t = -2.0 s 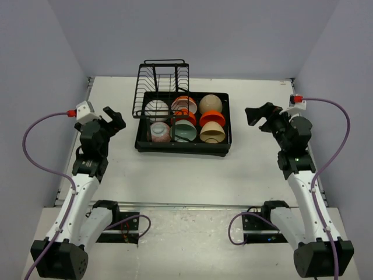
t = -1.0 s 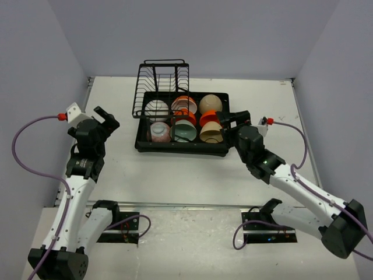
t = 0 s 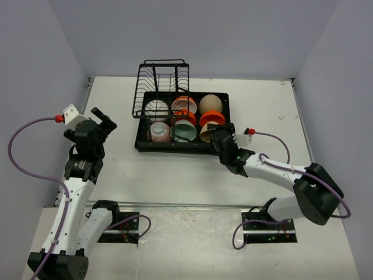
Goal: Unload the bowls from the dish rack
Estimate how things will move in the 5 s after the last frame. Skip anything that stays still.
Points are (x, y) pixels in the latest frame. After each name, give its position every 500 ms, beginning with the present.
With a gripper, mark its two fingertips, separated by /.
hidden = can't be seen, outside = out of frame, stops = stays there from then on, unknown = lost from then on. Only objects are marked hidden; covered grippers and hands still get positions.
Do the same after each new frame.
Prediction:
tan bowl: (212, 132) (212, 132) (212, 132) (212, 131) (212, 128) (212, 119) (231, 114) (258, 116) (285, 118) (287, 121) (288, 123)
robot's left gripper: (89, 131)/(106, 117) (87, 131)/(105, 117) (86, 131)/(105, 118) (90, 135)/(109, 122) (93, 135)/(111, 123) (95, 135)/(113, 123) (98, 137)/(115, 125) (95, 131)/(112, 118) (99, 135)/(117, 125) (100, 137)/(120, 127) (101, 136)/(120, 127)
robot's right gripper: (209, 125)/(212, 136) (208, 122)/(209, 127) (207, 124)/(207, 124) (205, 125)/(205, 126) (203, 128)/(203, 128) (203, 116)/(203, 116) (246, 95)/(246, 95) (269, 105)/(269, 105) (277, 109)/(277, 109) (282, 122)/(282, 122) (279, 120)/(284, 123)

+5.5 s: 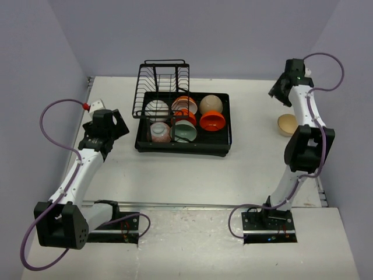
orange bowl: (212, 121) (212, 121) (212, 121) (212, 121) (213, 120) (213, 120) (214, 121) (217, 122) (218, 121) (218, 118) (219, 112)
robot's left gripper: (102, 136)/(122, 127) (105, 137)/(124, 129) (104, 135)/(124, 127) (105, 136)/(124, 128) (105, 136)/(124, 128) (106, 136)/(125, 128) (108, 134)/(127, 125) (109, 133)/(128, 125) (111, 135)/(129, 127) (113, 138)/(130, 129) (113, 139)/(130, 130)
robot's right gripper: (273, 96)/(284, 103) (218, 91)/(222, 104) (213, 105)/(216, 118) (214, 114)/(217, 125) (208, 113)/(208, 114) (208, 114)/(208, 115) (207, 119)/(207, 120) (207, 121)/(207, 121) (205, 116)/(206, 116) (204, 116)/(205, 117) (206, 108)/(206, 108)

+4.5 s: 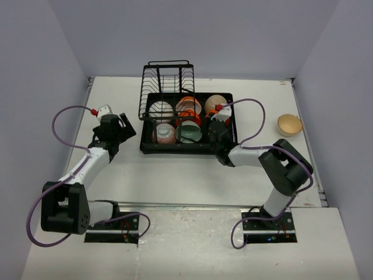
orange bowl: (218, 119) (217, 112) (242, 106) (267, 100) (285, 107) (290, 121) (290, 123) (290, 123) (290, 123) hidden (290, 123)
robot's left gripper: (113, 138)/(130, 129) (113, 140)/(130, 130) (113, 137)/(130, 128) (112, 131)/(129, 121) (112, 130)/(130, 121) (112, 130)/(130, 122) (113, 131)/(131, 123) (113, 131)/(131, 123) (113, 131)/(132, 123) (117, 121)/(134, 113) (119, 121)/(137, 114)
robot's right gripper: (204, 117)/(205, 117) (205, 111)/(205, 111) (213, 89)/(213, 89) (242, 81)/(242, 81) (278, 94)/(278, 94) (285, 110)/(285, 110) (285, 113)/(285, 113) (283, 115)/(283, 115) (279, 108)/(288, 112) (227, 89)/(235, 94) (205, 115)/(207, 122)

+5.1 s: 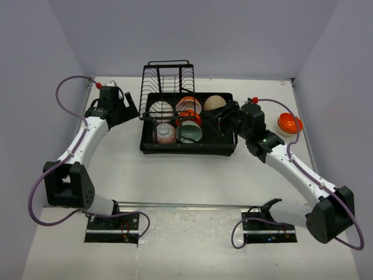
pale green bowl: (188, 132) (188, 132) (188, 132) (188, 132) (188, 131) (189, 131) (190, 130) (192, 123) (218, 113) (261, 108) (291, 144)
robot's left gripper: (119, 121)/(136, 114) (117, 124)/(135, 116) (115, 125)/(133, 116) (113, 123)/(131, 114) (111, 124)/(129, 114) (111, 128)/(129, 119) (111, 133)/(129, 124) (110, 132)/(128, 123) (111, 132)/(129, 123) (112, 134)/(130, 125) (114, 136)/(132, 128)
robot's right gripper: (204, 112)/(206, 119) (197, 117)/(198, 126) (193, 122)/(193, 129) (194, 122)/(194, 127) (191, 122)/(191, 123) (193, 125)/(193, 126) (193, 125)/(192, 126) (193, 120)/(193, 121) (215, 108)/(215, 109) (267, 92)/(267, 92) (287, 133)/(287, 134)

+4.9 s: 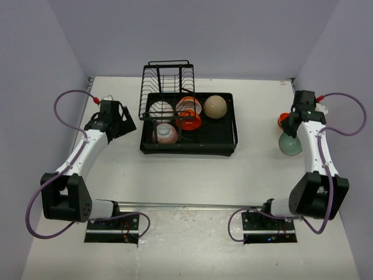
pale green bowl: (290, 143) (297, 149) stops
robot's left gripper: (114, 135)/(132, 128) (115, 137)/(133, 129) (115, 133)/(133, 126) (115, 134)/(133, 126) (115, 129)/(133, 122) (115, 129)/(133, 121) (113, 128)/(131, 120) (112, 126)/(131, 118) (111, 127)/(129, 118) (111, 130)/(130, 122) (111, 130)/(130, 122)
robot's right gripper: (286, 130)/(286, 130) (291, 142)/(292, 142) (291, 137)/(293, 139) (290, 122)/(297, 129) (235, 114)/(234, 124) (201, 102)/(200, 112) (191, 113)/(192, 121) (190, 112)/(190, 116) (187, 112)/(187, 112) (188, 118)/(188, 118) (186, 117)/(186, 117)

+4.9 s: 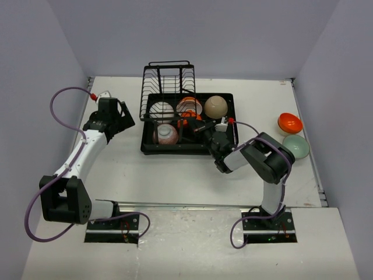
orange bowl: (189, 120) (202, 111) (237, 103) (301, 109) (299, 129) (296, 145) stops
robot's left gripper: (111, 130)/(130, 122) (110, 128)/(129, 119) (111, 119)/(129, 110) (113, 122)/(131, 114) (114, 125)/(133, 117) (114, 126)/(133, 118) (114, 126)/(133, 118) (115, 128)/(134, 120) (115, 120)/(133, 113) (113, 119)/(131, 111) (110, 120)/(129, 111)
robot's right gripper: (186, 118)/(186, 118) (189, 105)/(189, 105) (234, 97)/(234, 97) (299, 98)/(300, 98) (297, 124)/(297, 125) (287, 137)/(288, 137) (285, 132)/(291, 139) (258, 98)/(259, 106) (207, 93)/(206, 101) (195, 101)/(195, 109) (192, 99)/(192, 105)

